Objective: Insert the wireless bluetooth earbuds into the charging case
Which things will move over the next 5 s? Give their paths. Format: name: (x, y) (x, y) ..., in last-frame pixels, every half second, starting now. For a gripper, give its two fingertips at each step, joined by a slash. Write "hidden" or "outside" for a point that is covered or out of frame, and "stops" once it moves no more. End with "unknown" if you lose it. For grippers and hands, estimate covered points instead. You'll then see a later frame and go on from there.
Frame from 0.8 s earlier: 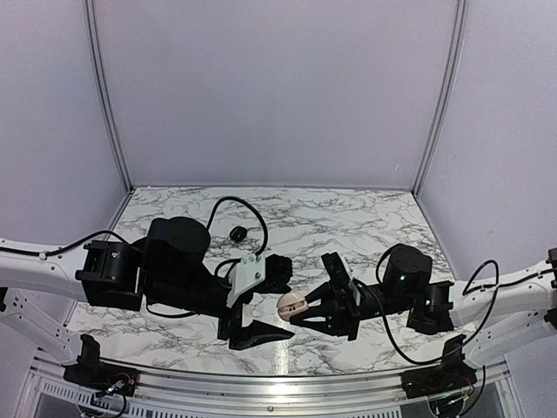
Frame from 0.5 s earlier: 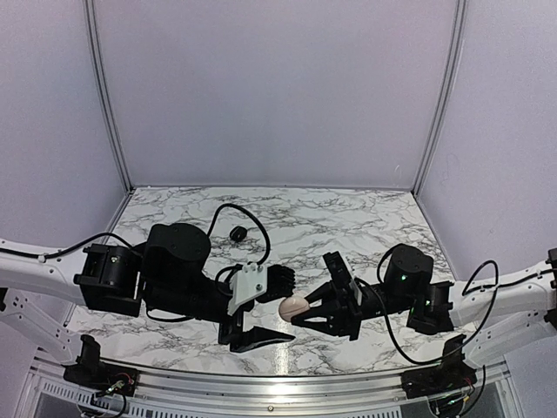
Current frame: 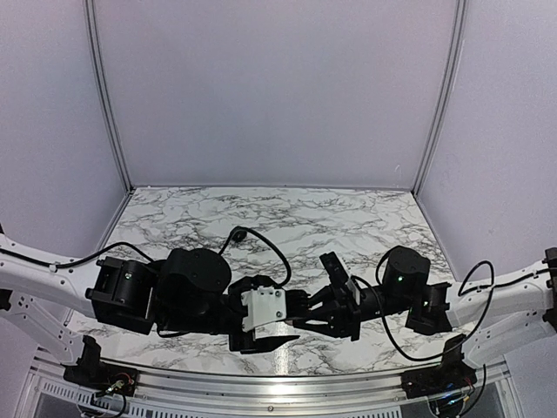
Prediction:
pink round charging case: (292, 310) (293, 302) (293, 294) (278, 287) hidden hidden hidden (261, 265) hidden hidden hidden
robot's left gripper: (294, 302)/(297, 340) (287, 294)/(292, 334) (271, 280)/(279, 326) (244, 257)/(261, 303) (266, 270)/(275, 311) (272, 272)/(278, 298) (272, 272)/(278, 296) (237, 245)/(250, 260) (210, 246)/(224, 252) (219, 250)/(233, 256) (218, 250)/(234, 256)
robot's right gripper: (294, 319)/(292, 312) (292, 313)/(291, 306) (290, 301)/(290, 294) (276, 294)/(277, 289) (272, 292)/(273, 288) (271, 290)/(273, 288) (275, 288)/(277, 283) (311, 247)/(317, 237) (319, 257)/(327, 245) (322, 260)/(331, 246) (323, 261)/(333, 246)

